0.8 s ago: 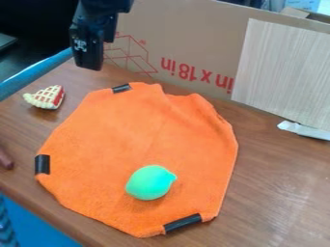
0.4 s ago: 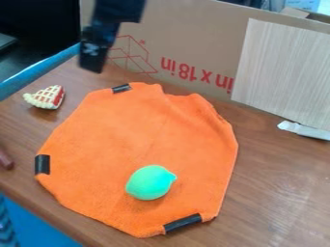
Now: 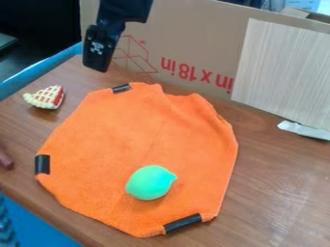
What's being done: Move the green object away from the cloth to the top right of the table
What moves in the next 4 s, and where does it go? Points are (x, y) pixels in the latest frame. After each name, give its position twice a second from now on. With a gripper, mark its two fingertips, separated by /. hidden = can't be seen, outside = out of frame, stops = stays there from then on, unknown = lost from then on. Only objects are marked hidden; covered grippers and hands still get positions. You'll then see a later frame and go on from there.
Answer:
green toy lime: (150, 183) (150, 183) (150, 183) (151, 184) (162, 177) (175, 169) (227, 147) (269, 143) (267, 152)
black robot gripper: (95, 69)/(98, 58) (131, 132)/(126, 109) (137, 172)/(129, 144) (145, 196)/(136, 165) (164, 192)/(154, 162) (184, 183)/(173, 154) (241, 159)/(223, 132) (284, 153)/(262, 128) (288, 150)/(262, 125)

